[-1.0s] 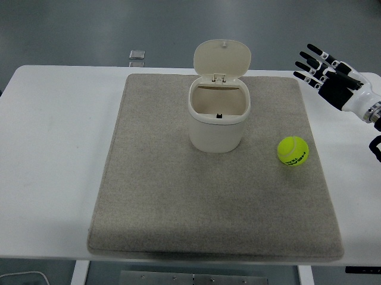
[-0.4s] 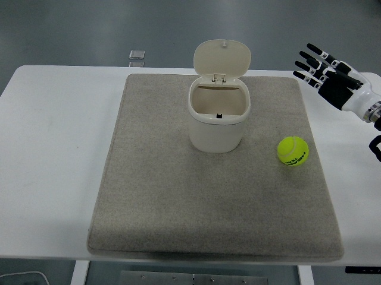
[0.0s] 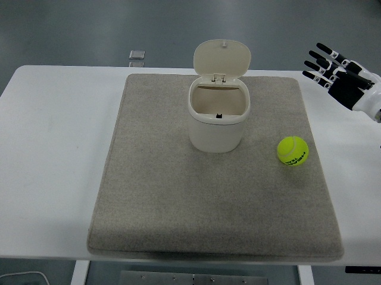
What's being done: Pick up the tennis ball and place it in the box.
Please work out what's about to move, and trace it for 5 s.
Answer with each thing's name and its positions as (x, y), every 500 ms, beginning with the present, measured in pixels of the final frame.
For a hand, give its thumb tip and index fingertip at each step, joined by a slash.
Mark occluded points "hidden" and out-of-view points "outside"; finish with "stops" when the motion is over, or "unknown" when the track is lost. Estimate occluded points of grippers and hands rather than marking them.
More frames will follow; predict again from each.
yellow tennis ball: (293, 151) (293, 151) (293, 151) (293, 151) (293, 151) (293, 151) (293, 151) (293, 151) (293, 152) (292, 138) (280, 110)
black and white robot hand: (317, 61)/(317, 45) (316, 65)/(316, 48) (306, 75)/(316, 56) (318, 104)/(315, 72) (311, 143)/(294, 104) (306, 160)/(286, 122) (302, 167)/(282, 130) (298, 167)/(279, 133) (298, 166)/(280, 138) (296, 151)/(279, 124) (285, 125)/(266, 94)

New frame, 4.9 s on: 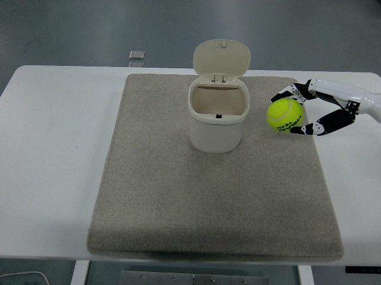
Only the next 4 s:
yellow tennis ball: (285, 115) (259, 90) (235, 92) (230, 90) (230, 96) (225, 107) (224, 112) stops
black and white robot hand: (291, 130)/(271, 100) (265, 107)/(245, 74) (240, 108)/(222, 75) (233, 106)/(217, 74) (236, 109)/(220, 76) (247, 107)/(230, 67) (271, 101)/(257, 60) (297, 81)/(293, 52) (301, 74)/(302, 56)

